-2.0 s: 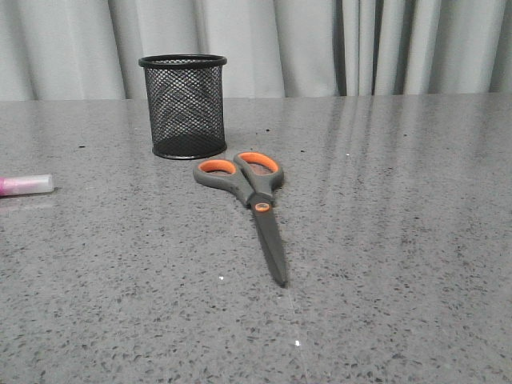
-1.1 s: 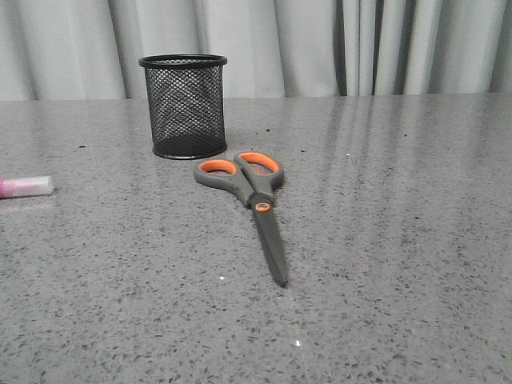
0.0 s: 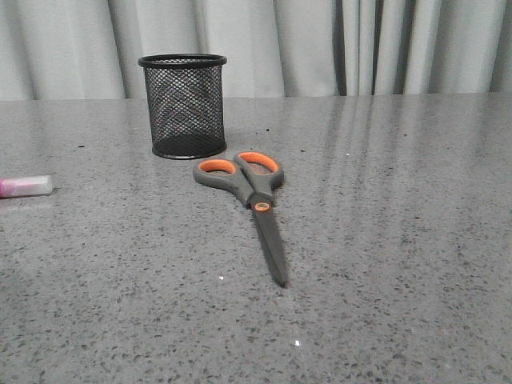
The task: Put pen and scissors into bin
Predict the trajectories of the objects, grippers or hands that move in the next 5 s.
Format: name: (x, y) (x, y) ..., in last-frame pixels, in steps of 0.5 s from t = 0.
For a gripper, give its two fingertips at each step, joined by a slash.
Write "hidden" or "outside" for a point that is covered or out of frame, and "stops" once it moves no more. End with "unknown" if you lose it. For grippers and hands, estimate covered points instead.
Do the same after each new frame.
pink pen: (24, 187) (24, 187) (24, 187) (24, 187) (24, 187) (21, 194) (71, 139) (133, 68) (190, 28) (205, 88) (174, 91)
left gripper: outside outside outside outside (3, 198)/(19, 176) (6, 207)/(18, 188) outside outside outside (233, 26)/(227, 18) outside

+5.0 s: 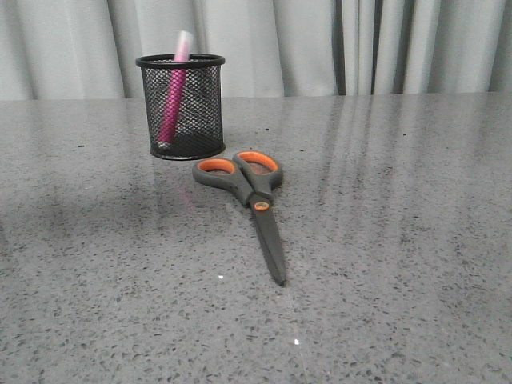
pink pen: (174, 91) (190, 94) (179, 94) stops
grey and orange scissors: (253, 199) (253, 199) (253, 199) (253, 199) (253, 199) (256, 198) (283, 177) (344, 118) hidden (184, 17) (172, 33)
right gripper: outside outside outside (218, 177)/(294, 159) (231, 191)/(302, 183) (237, 200)/(288, 193) (267, 183)/(299, 178) (326, 123)/(354, 122) outside outside (154, 16)/(172, 16)

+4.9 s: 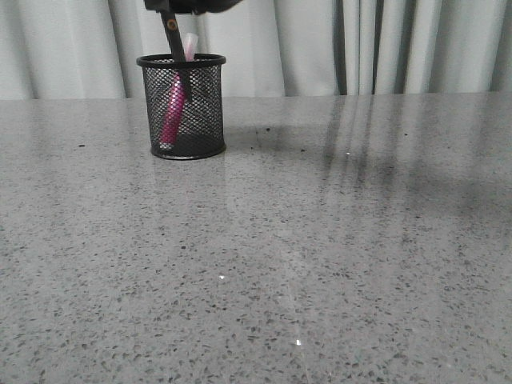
pink pen: (179, 94) (185, 93) (188, 89) stops
grey and orange scissors: (173, 28) (170, 54) stops
right gripper: (154, 6)/(171, 6) (158, 53)/(175, 54) outside outside outside outside outside outside outside outside outside

